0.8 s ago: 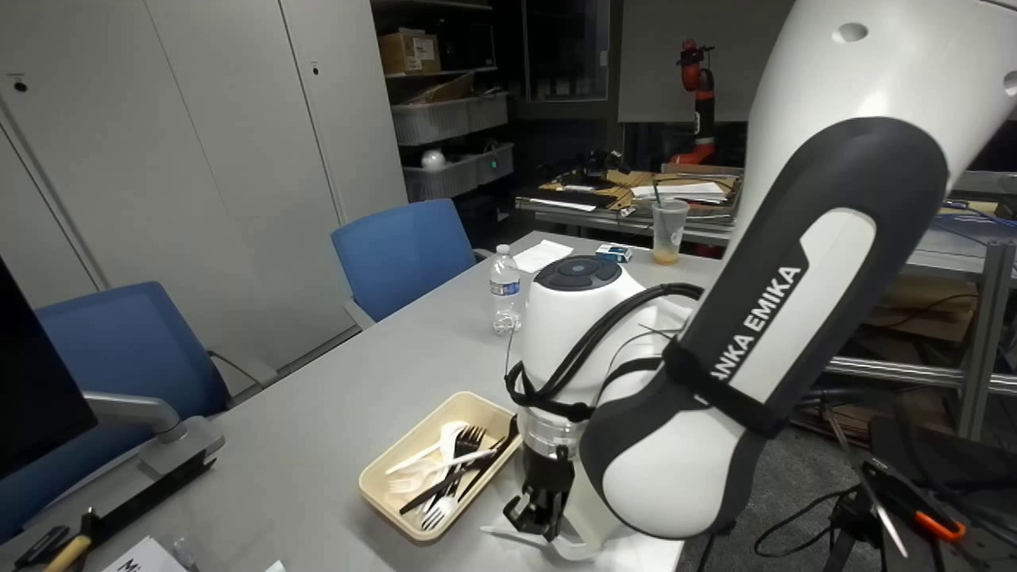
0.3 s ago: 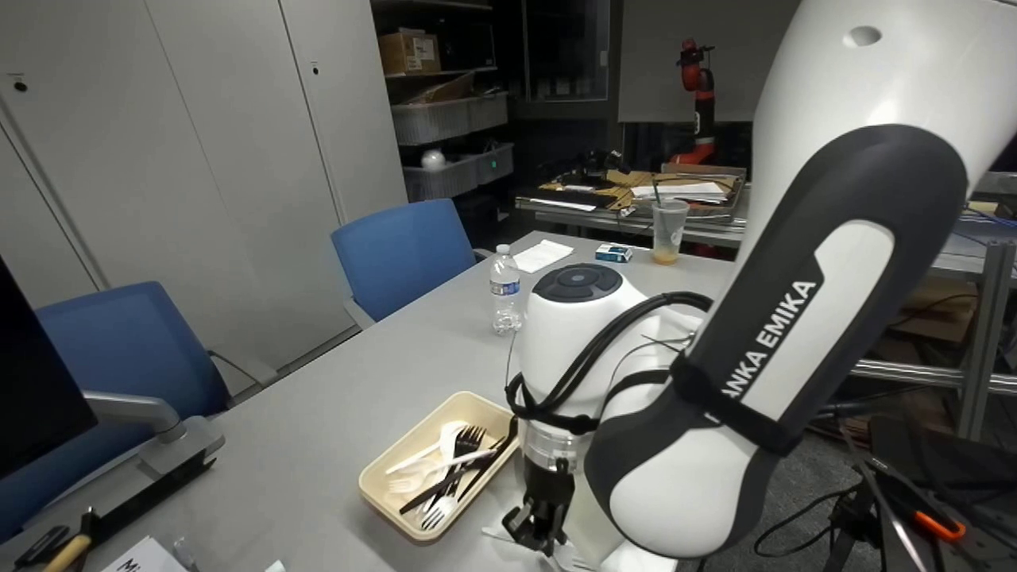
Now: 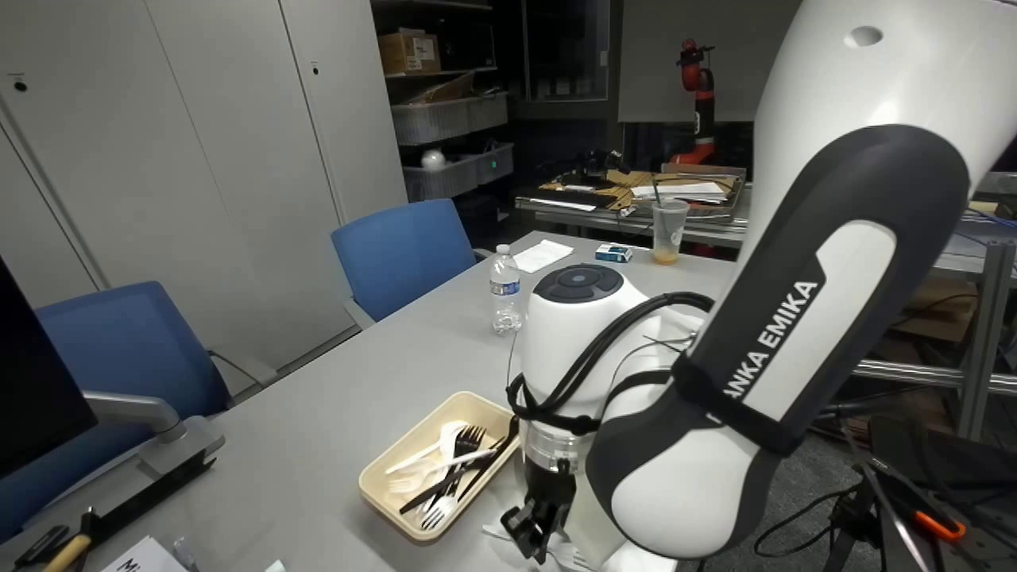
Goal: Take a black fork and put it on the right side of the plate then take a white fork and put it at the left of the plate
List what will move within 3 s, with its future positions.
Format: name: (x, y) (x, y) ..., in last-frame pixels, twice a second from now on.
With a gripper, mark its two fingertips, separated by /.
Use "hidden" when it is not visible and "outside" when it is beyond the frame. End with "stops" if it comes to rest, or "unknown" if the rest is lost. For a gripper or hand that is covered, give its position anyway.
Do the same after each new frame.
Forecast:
gripper: (566, 532)/(539, 556) (578, 510)/(528, 563) (588, 441)/(550, 492) (610, 369)/(577, 409) (636, 333)/(605, 366) stops

